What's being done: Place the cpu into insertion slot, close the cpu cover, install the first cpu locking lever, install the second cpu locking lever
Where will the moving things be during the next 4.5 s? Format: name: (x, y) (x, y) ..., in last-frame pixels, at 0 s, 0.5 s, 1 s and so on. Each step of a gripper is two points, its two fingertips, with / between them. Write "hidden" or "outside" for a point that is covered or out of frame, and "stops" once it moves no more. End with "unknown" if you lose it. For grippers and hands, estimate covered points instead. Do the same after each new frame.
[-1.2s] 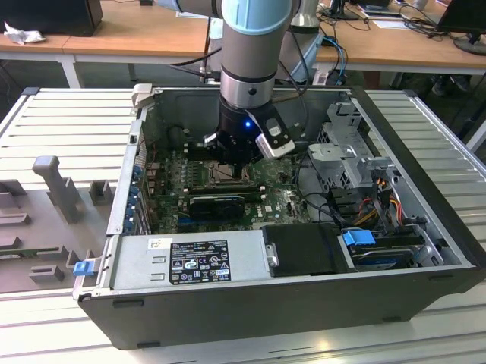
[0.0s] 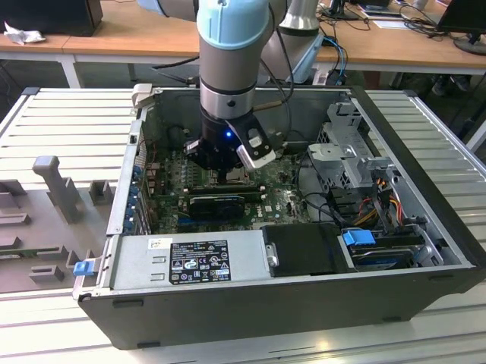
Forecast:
gripper: (222, 180)/(222, 180) (221, 184)/(221, 184) (218, 183)/(218, 183) (215, 184)/(214, 184) (211, 185)/(210, 185) stops

